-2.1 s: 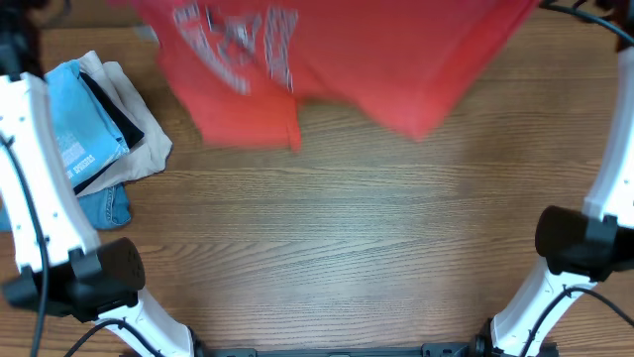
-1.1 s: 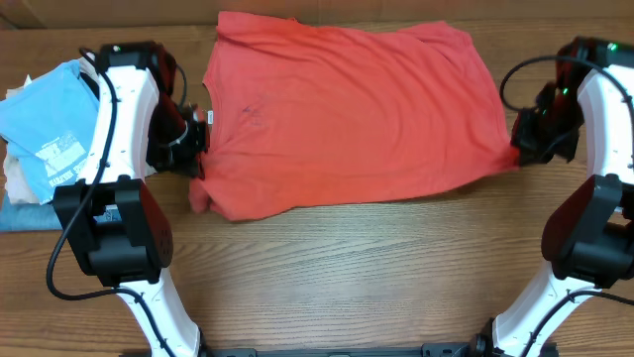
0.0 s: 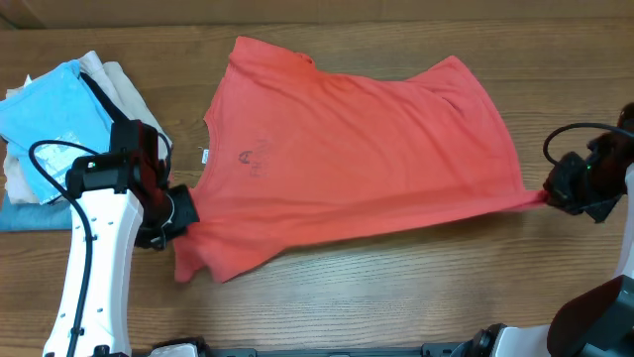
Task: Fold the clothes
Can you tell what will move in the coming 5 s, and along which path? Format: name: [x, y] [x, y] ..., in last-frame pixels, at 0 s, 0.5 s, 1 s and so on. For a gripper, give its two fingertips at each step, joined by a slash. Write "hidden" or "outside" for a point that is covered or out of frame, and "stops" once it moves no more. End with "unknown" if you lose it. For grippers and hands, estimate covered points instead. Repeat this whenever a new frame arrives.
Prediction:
red t-shirt: [347, 156] [351, 145] stops
robot's left gripper: [182, 230]/[182, 230] [189, 183]/[189, 183] [199, 177]/[199, 176] [200, 164]/[200, 164] [192, 176]/[214, 162] [189, 215]/[218, 201] [193, 224]/[218, 213] [205, 214]/[205, 214] [190, 220]/[207, 213] [192, 213]/[192, 213] [194, 210]/[194, 210]
robot's right gripper: [545, 199]/[546, 199] [538, 177]/[539, 178] [527, 171]/[527, 171] [523, 153]/[524, 154] [505, 151]/[520, 161] [501, 167]/[517, 177] stops

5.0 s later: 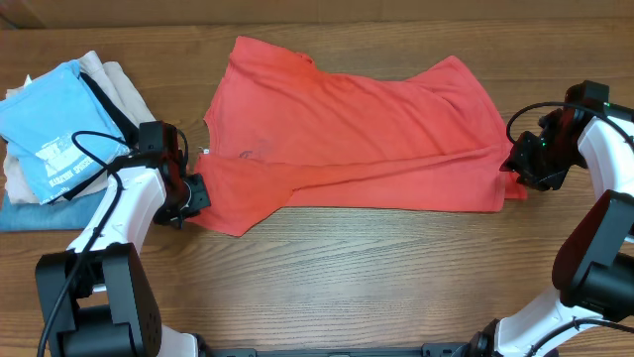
red t-shirt: [354, 141] [354, 137] [354, 136] [354, 136] [354, 136] [355, 137] [356, 139] [367, 151] [357, 176] [352, 178] [352, 178]
robot's left gripper: [194, 210]/[194, 210] [209, 156]/[209, 156] [208, 140]/[209, 140] [202, 153]/[221, 148] [212, 193]/[230, 189] [206, 204]/[227, 199] [214, 197]/[216, 197] [217, 208]/[217, 208] [210, 251]/[210, 251] [174, 218]/[195, 205] [177, 163]/[205, 153]
robot's right gripper: [501, 170]/[516, 180] [500, 170]/[516, 180] [501, 169]/[516, 180] [501, 168]/[516, 178] [497, 175]/[518, 188] [486, 194]/[501, 204] [498, 213]/[498, 213] [512, 233]/[513, 234] [514, 239]/[518, 241] [534, 200]/[542, 205] [529, 171]/[538, 177]

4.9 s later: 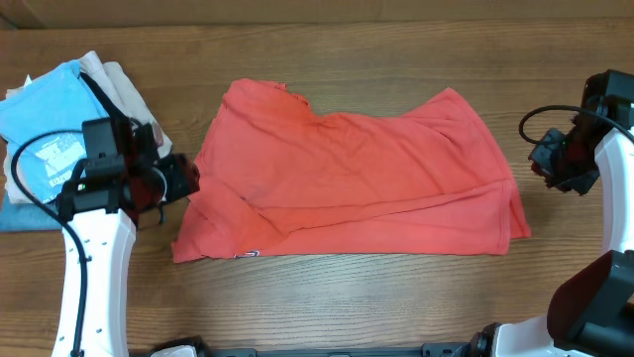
robot's left gripper: [174, 181]/[198, 171] [197, 83]/[226, 76] [224, 85]/[246, 78] [237, 90]/[247, 87] [238, 88]/[242, 86] [231, 90]/[246, 86] [238, 87]/[248, 84] [239, 87]/[247, 85] [233, 90]/[249, 87] [244, 91]/[249, 90] [243, 101]/[243, 101]
robot's right gripper: [534, 173]/[543, 179] [524, 170]/[534, 176] [524, 170]/[533, 176] [524, 170]/[533, 176] [521, 155]/[526, 158] [518, 153]/[524, 156] [518, 153]/[524, 156] [518, 153]/[524, 156] [518, 153]/[524, 156] [518, 153]/[524, 156] [524, 125]/[527, 126]

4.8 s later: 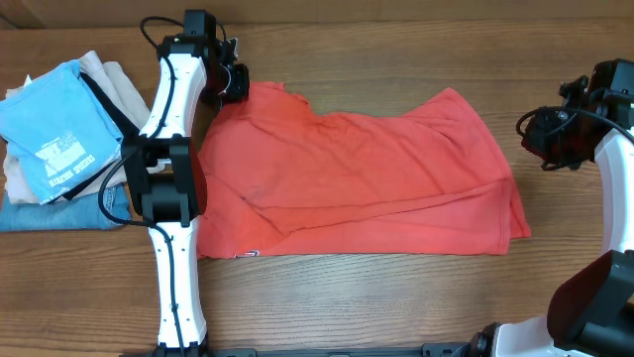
red t-shirt: [352, 178] [352, 178] [352, 178] [352, 178] [352, 178] [352, 178] [353, 178] [358, 175] [361, 177] [361, 189] [361, 195]
robot's left gripper: [246, 97]/[247, 97] [227, 90]/[227, 90] [233, 90]/[233, 90] [235, 90]/[235, 90] [235, 91]/[235, 90] [235, 92]/[235, 92] [235, 92]/[235, 92] [223, 92]/[223, 92] [213, 104]/[213, 104] [206, 125]/[206, 125] [236, 167]/[236, 167]
robot's right gripper: [523, 141]/[525, 143] [491, 92]/[501, 95] [447, 82]/[463, 85] [441, 91]/[457, 94] [447, 95]/[449, 96] [440, 86]/[460, 90] [449, 95]/[450, 95] [486, 77]/[486, 77] [500, 113]/[500, 113] [522, 161]/[522, 162] [522, 176]/[522, 176]

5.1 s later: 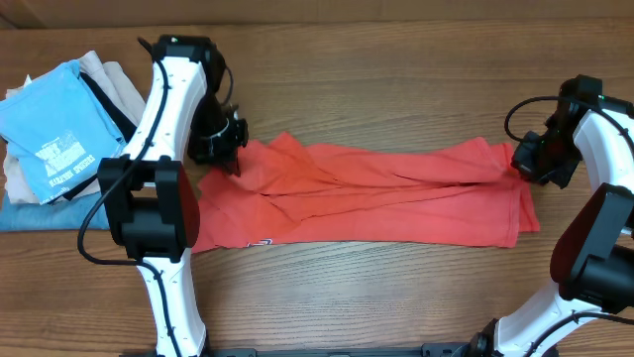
red t-shirt: [361, 195] [361, 197] [361, 198] [361, 198] [361, 198] [361, 198] [361, 198] [363, 201] [367, 210] stops
robot's left gripper: [237, 176]/[237, 176] [218, 201]/[218, 201] [214, 212]/[214, 212] [216, 208]/[216, 208] [216, 208]/[216, 208] [216, 208]/[216, 208] [216, 208]/[216, 208] [216, 208]/[216, 208] [216, 213]/[216, 213] [229, 213]/[229, 213] [229, 210]/[232, 209]
robot's right gripper: [523, 179]/[523, 180] [531, 193]/[534, 194] [517, 190]/[531, 197] [497, 184]/[513, 192] [496, 182]/[509, 189] [496, 178]/[510, 185] [501, 183]/[501, 183] [532, 191]/[532, 191] stops

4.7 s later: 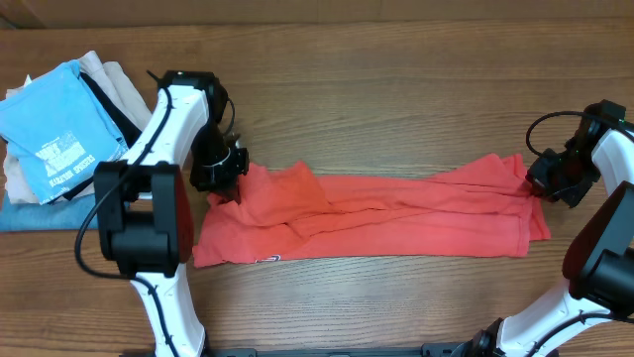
robot's left gripper: [238, 201]/[238, 200] [218, 214]/[238, 210] [218, 185]/[237, 182] [220, 187]/[233, 185] [227, 192]/[227, 192] [227, 208]/[227, 208] [203, 218]/[203, 218] [209, 210]/[222, 209] [216, 207]/[235, 203] [194, 149]/[237, 141] [228, 183]/[258, 179]
robot's right gripper: [534, 194]/[534, 194] [534, 193]/[535, 194] [534, 194]/[534, 194] [534, 194]/[534, 194] [534, 194]/[534, 194] [534, 194]/[534, 194] [533, 196]/[534, 196] [535, 203]/[535, 203] [523, 195]/[537, 205] [519, 198]/[539, 213] [516, 197]/[542, 214]

